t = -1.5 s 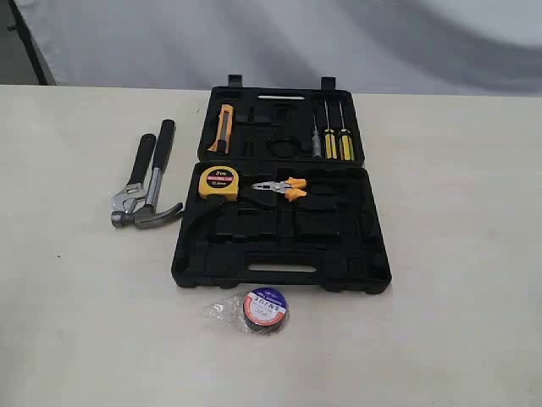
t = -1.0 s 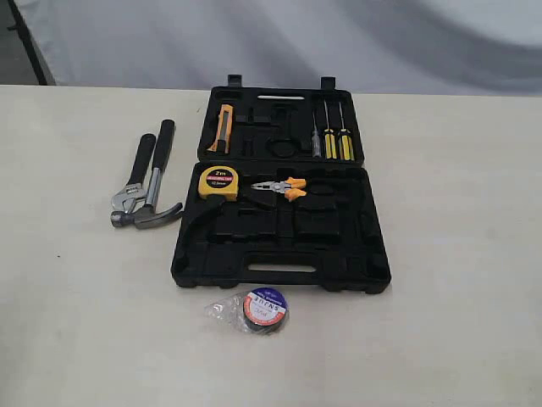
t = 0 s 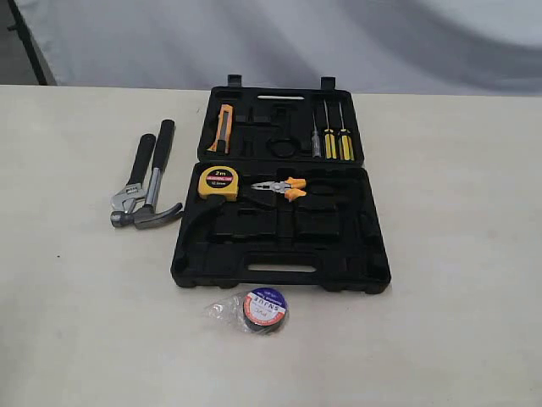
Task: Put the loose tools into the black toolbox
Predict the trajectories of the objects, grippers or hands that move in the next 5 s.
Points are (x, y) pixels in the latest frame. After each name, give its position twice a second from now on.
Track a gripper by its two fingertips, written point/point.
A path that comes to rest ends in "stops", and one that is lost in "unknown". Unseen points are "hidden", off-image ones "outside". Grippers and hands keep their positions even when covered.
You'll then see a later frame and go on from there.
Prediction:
plastic-wrapped electrical tape roll: (257, 310) (257, 310) (257, 310) (257, 310) (257, 310) (257, 310) (259, 292) (278, 204) (281, 136) (283, 138) (282, 140)
robot's right gripper: outside outside outside (489, 178)/(489, 178) (224, 333)/(258, 308) (234, 312)/(300, 298) (240, 305)/(287, 295) (287, 201)/(332, 190) (267, 139)/(303, 135) (274, 146)/(305, 143) (264, 147)/(297, 147)

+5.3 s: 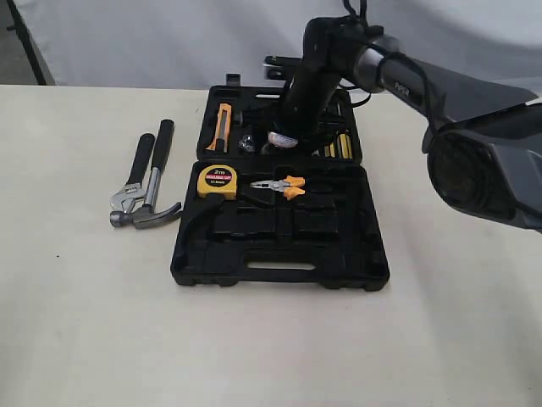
claw hammer with black grip: (152, 182) (152, 182) (152, 182) (152, 182) (152, 182) (152, 182) (152, 182) (147, 189) (105, 220) (87, 257) (87, 257)
open black toolbox: (280, 190) (280, 190) (280, 190) (280, 190) (280, 190) (280, 190) (280, 190) (281, 190) (289, 193) stops
robot's right gripper: (256, 153)/(301, 153) (267, 134)/(311, 133) (277, 150)/(277, 150) (272, 127)/(272, 127) (274, 137)/(274, 137) (173, 143)/(173, 143) (137, 215)/(171, 194) (136, 243)/(147, 229) (44, 251)/(52, 244) (6, 321)/(49, 284) (26, 264)/(42, 217)

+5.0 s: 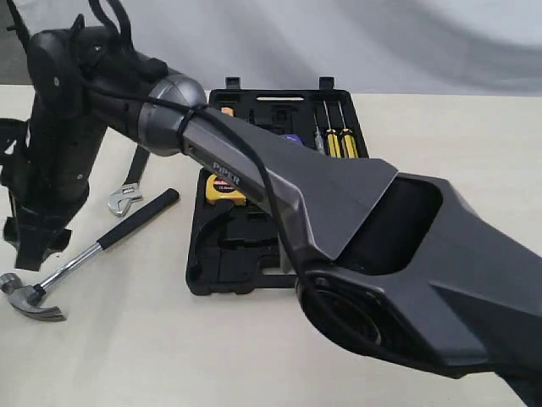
claw hammer with black grip: (87, 257) (87, 257) (91, 263) (97, 264) (129, 251) (161, 239) (206, 241) (241, 243) (273, 245) (305, 247) (303, 240)
open black toolbox: (291, 193) (291, 193) (291, 193) (295, 194) (299, 195) stops
robot's right gripper: (26, 264)/(42, 217) (90, 287)/(85, 253) (86, 287)/(83, 262) (84, 277)/(81, 264) (83, 237)/(84, 225) (124, 231)/(127, 219) (193, 253)/(199, 221) (170, 219)/(175, 208) (268, 205)/(271, 192) (284, 254)/(285, 241) (282, 261)/(282, 249)

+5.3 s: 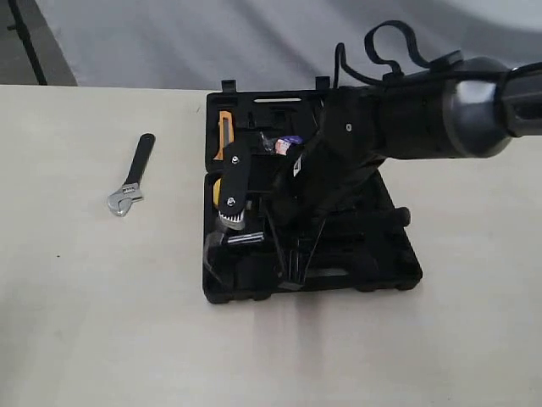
claw hammer with black grip: (296, 235) (291, 221) (289, 219) (294, 242) (296, 266) (294, 299) (294, 309) (294, 287) (293, 257) (309, 244) (313, 241)
robot's right gripper: (268, 244)/(269, 231) (250, 230)/(252, 217) (252, 226)/(256, 223) (253, 246)/(258, 245) (249, 254)/(262, 254) (246, 195)/(269, 189) (194, 299)/(225, 243) (197, 301)/(230, 245) (191, 234)/(203, 212) (232, 221)/(239, 208) (232, 242)/(235, 230)

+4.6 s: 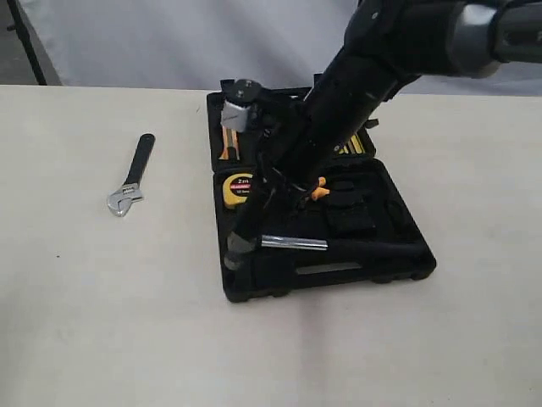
claw hammer with black grip: (318, 246) (311, 239) (303, 231) (302, 225) (302, 219) (307, 220) (303, 230) (300, 223) (300, 223) (302, 222) (307, 221)
robot's right gripper: (241, 236)/(245, 223) (222, 232)/(226, 221) (224, 224)/(230, 213) (225, 221)/(230, 204) (234, 242)/(238, 226) (234, 246)/(243, 231) (252, 269)/(256, 254) (241, 246)/(251, 227) (222, 231)/(241, 197) (244, 263)/(254, 213) (252, 230)/(254, 209)

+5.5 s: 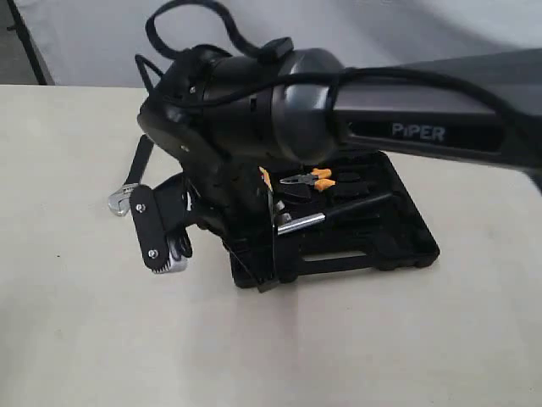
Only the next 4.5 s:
plastic-wrapped electrical tape roll: hidden hidden hidden hidden (301, 134) hidden (281, 143) stops
claw hammer with black grip: (313, 220) (318, 230) (320, 217) (322, 216) (323, 216) (305, 220) (284, 224) (278, 224) (280, 223) (283, 224)
open black toolbox: (316, 182) (318, 180) (318, 179) (318, 179) (318, 179) (306, 183) (289, 189) (284, 191) (285, 191) (287, 193)
robot's right gripper: (258, 245)/(251, 227) (268, 263)/(259, 247) (266, 246)/(240, 196) (275, 198)/(267, 151) (317, 199)/(317, 199) (266, 256)/(266, 256) (212, 253)/(212, 253) (235, 212)/(235, 212) (234, 243)/(234, 243) (221, 200)/(221, 200)

